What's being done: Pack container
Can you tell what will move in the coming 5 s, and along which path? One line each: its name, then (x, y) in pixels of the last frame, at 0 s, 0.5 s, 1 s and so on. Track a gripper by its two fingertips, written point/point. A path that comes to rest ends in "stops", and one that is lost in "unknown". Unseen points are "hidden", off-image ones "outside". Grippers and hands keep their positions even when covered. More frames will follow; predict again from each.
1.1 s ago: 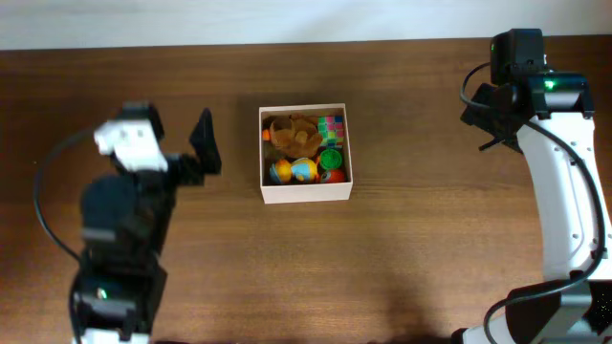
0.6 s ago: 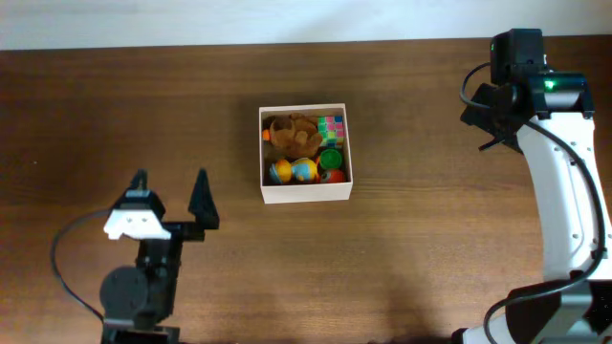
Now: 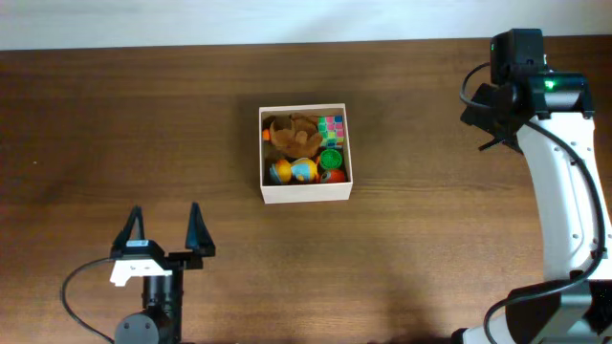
robot's left gripper: (137, 208)/(191, 203) (148, 223)/(198, 215) stops
robot's right gripper: (484, 117)/(532, 144) (484, 117)/(532, 144) (484, 117)/(532, 144) (484, 117)/(532, 144) (511, 108)/(564, 143) (542, 169)/(595, 213) (533, 188)/(574, 222) (485, 190)/(522, 212) (467, 195)/(512, 208) (434, 212)/(486, 210) (432, 212)/(485, 208)

